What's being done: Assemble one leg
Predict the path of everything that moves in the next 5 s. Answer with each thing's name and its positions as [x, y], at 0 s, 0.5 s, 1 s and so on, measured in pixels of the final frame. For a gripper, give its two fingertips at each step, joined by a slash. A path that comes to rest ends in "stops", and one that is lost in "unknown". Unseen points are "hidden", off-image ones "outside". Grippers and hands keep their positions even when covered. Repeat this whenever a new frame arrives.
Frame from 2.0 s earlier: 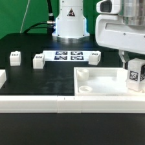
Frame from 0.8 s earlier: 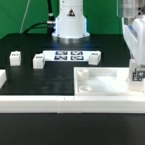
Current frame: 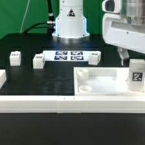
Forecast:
gripper: [130, 66]/outside [120, 71]/outside [124, 72]/outside [130, 72]/[144, 73] [131, 71]/[144, 74] [132, 71]/[139, 76] [133, 70]/[138, 77] [130, 69]/[144, 79] [124, 71]/outside [121, 72]/outside [122, 74]/outside

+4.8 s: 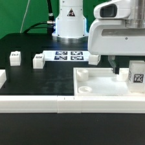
gripper: [120, 74]/outside [128, 74]/[141, 74] [128, 73]/[141, 75] [130, 73]/[140, 76] [136, 72]/[140, 77] [137, 72]/[139, 77] [132, 70]/outside [125, 72]/outside [122, 74]/outside [124, 75]/outside [130, 75]/[144, 75]

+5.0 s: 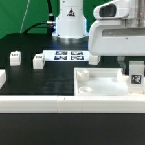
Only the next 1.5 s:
gripper: [130, 75]/[144, 75] [129, 73]/[142, 75] [132, 72]/[139, 76] [137, 72]/[137, 77]

